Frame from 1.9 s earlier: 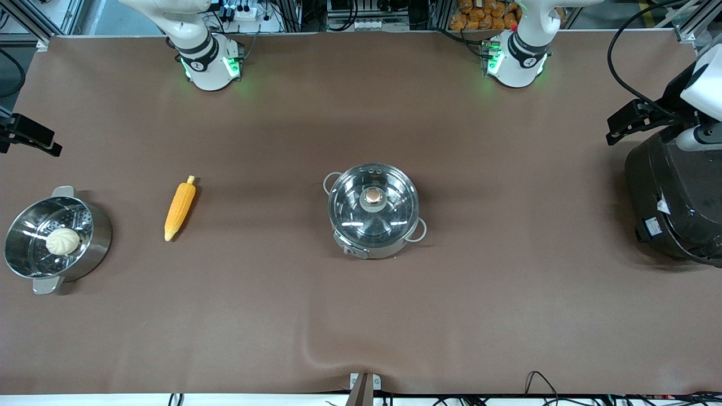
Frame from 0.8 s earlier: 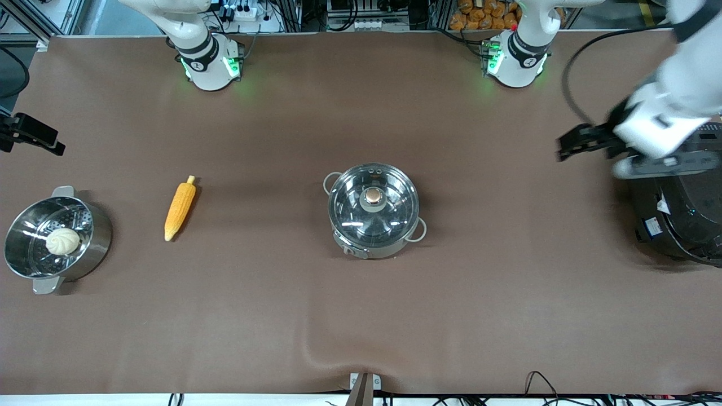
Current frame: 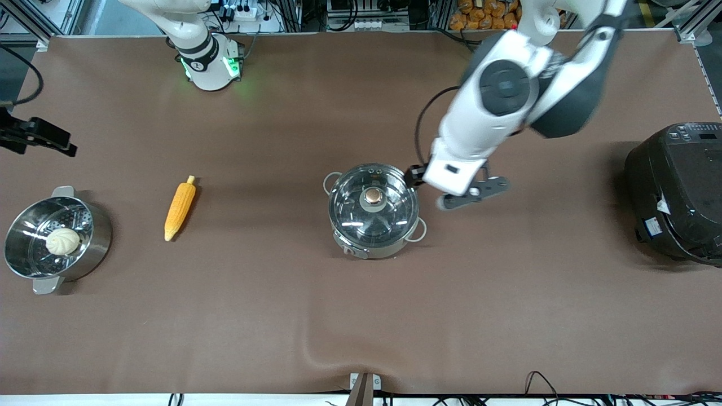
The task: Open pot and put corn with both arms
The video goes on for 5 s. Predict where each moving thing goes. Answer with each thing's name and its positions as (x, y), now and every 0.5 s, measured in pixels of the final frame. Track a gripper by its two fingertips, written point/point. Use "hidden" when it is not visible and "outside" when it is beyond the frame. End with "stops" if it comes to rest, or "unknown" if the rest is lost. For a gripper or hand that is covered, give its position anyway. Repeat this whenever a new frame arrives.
yellow corn cob: (179, 209) (179, 209) (179, 209) (179, 209) (179, 209) (179, 209) (180, 209) (180, 210) (205, 211) (275, 212) (334, 215)
glass pot lid: (373, 204) (373, 204) (373, 204) (373, 204) (373, 204) (373, 204) (373, 204) (373, 205) (407, 208) (501, 216) (565, 233)
robot's left gripper: (417, 186)/(453, 175) (376, 193)/(410, 180) (362, 207)/(395, 196) (361, 208)/(393, 199) (359, 206)/(388, 197) (362, 206)/(386, 199) (362, 206)/(385, 199) (365, 205)/(382, 200) (379, 204)/(398, 199) (486, 207)/(509, 203) (571, 233)/(593, 229)
robot's right gripper: (27, 150)/(73, 152) (78, 185)/(116, 187) (126, 202)/(159, 204) (161, 208)/(189, 213) (163, 207)/(189, 213) (167, 207)/(190, 212) (174, 209)/(186, 211) (174, 209)/(185, 212) (184, 208)/(197, 211) (237, 208)/(250, 210) (334, 217)/(346, 220)

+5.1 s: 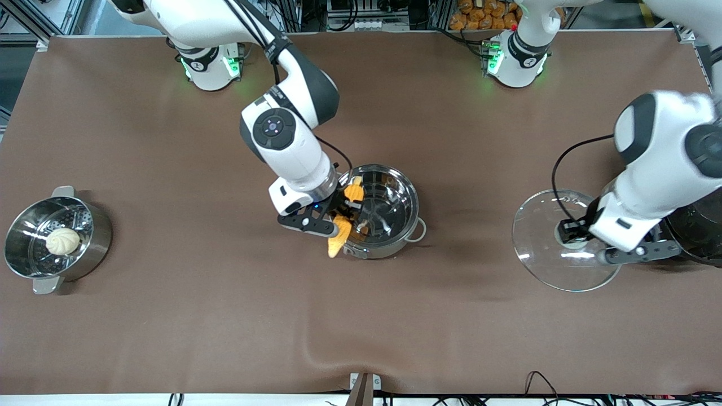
yellow corn cob: (345, 217) (363, 207) (372, 205) stops
glass pot lid: (567, 240) (544, 239) (530, 236) stops
robot's left gripper: (566, 239)/(587, 236) (539, 237)/(556, 235) (528, 235)/(544, 233) (524, 234)/(540, 231) (526, 235)/(546, 232) (549, 236)/(583, 230) (592, 218)/(635, 210) (609, 196)/(656, 187) (602, 183)/(647, 174) (606, 163)/(652, 153) (610, 156)/(658, 149)
robot's right gripper: (339, 218)/(351, 220) (359, 203)/(371, 205) (361, 194)/(388, 195) (266, 210)/(302, 218) (141, 193)/(180, 199) (64, 162)/(105, 166) (23, 151)/(71, 152) (16, 148)/(62, 149) stops

